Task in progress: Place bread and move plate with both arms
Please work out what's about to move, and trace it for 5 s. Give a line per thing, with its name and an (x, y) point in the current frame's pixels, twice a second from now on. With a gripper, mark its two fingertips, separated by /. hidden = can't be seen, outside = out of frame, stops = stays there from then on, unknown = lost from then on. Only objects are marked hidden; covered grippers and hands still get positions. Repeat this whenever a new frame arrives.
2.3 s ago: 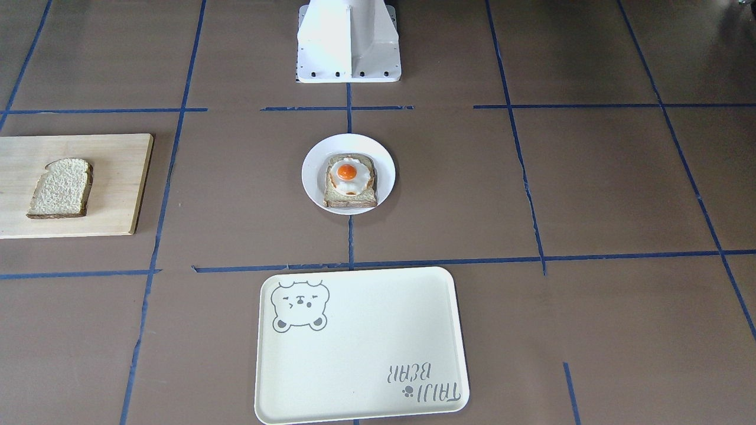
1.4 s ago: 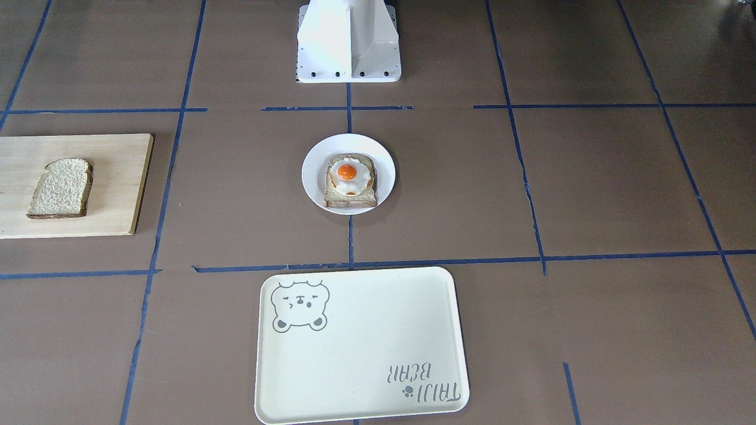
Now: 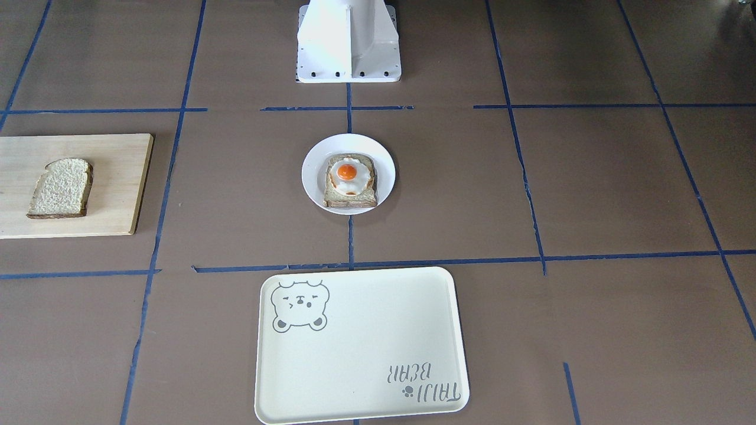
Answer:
robot's right gripper: outside outside (19, 182)/outside (50, 187)/(10, 185) (56, 188)/(21, 186) (54, 189)/(26, 186) (53, 189)/(29, 187) (47, 189)/(38, 188) (44, 188)/(41, 188) stops

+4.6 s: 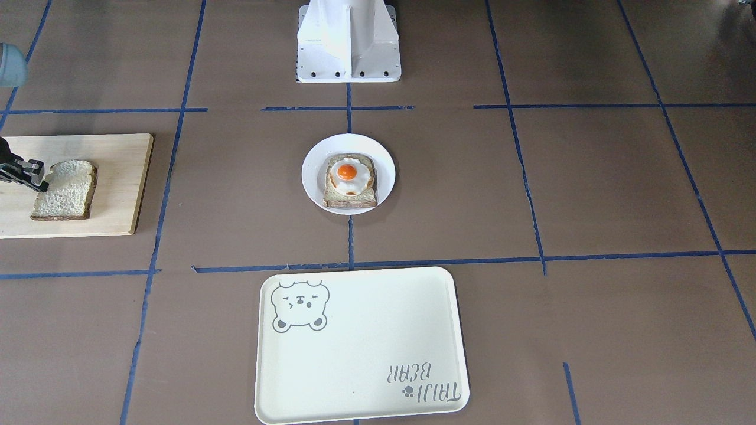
plain bread slice: (65, 190) (69, 190) (66, 194) (62, 199) (109, 205) (189, 201) (289, 175) (351, 160) (351, 164) stops
robot's right gripper: (46, 188)/(43, 188) (47, 187)/(46, 187) (47, 188)/(46, 188) (35, 189)/(34, 189) (57, 200)/(57, 201) (188, 186)/(187, 186) (309, 149)/(308, 149) (335, 143)/(334, 143) (330, 152)/(330, 152) (328, 155)/(326, 156) (336, 152)/(307, 163)

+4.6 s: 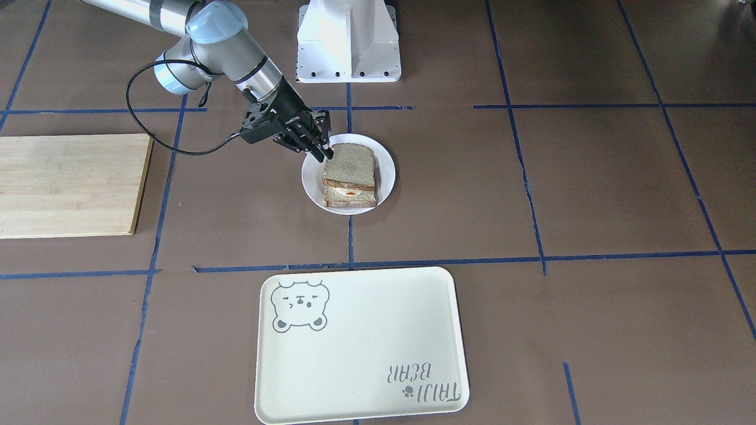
robot's left gripper: outside outside outside/(726, 175) (647, 187)/(617, 183) (561, 187)/(538, 184) (476, 173)/(458, 171) (435, 162)/(421, 160) (408, 163)/(394, 162) (394, 164)/(382, 163) (386, 162)/(376, 161) (378, 162)/(368, 162)
robot's right gripper: (329, 155)/(324, 157) (335, 152)/(305, 164) (295, 169)/(256, 177) (221, 185)/(172, 191) (127, 188)/(71, 197) (42, 187)/outside (5, 194)/outside (2, 196)/outside outside outside outside

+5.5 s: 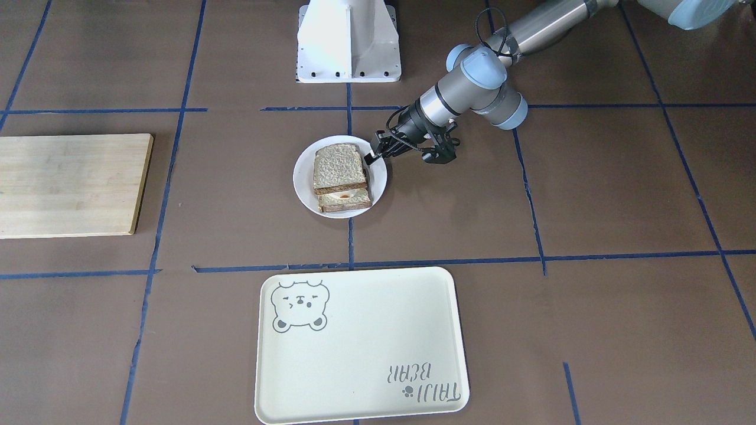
plain bread slice: (339, 168) (337, 203) (336, 239) (334, 275) (362, 334) (374, 357) stops
round white plate: (340, 177) (341, 209) (342, 241) (343, 273) (372, 329) (384, 351) stops
bread slice with fried egg: (343, 185) (347, 218) (351, 250) (355, 282) (383, 335) (395, 357) stops
robot's left gripper: (371, 162)/(367, 162) (362, 153)/(361, 153) (357, 169)/(356, 169) (358, 228)/(357, 229) (383, 299)/(383, 300) (386, 305)/(385, 307) (412, 265)/(400, 283) (489, 229)/(460, 247) (658, 207)/(614, 217) outside/(747, 179) outside

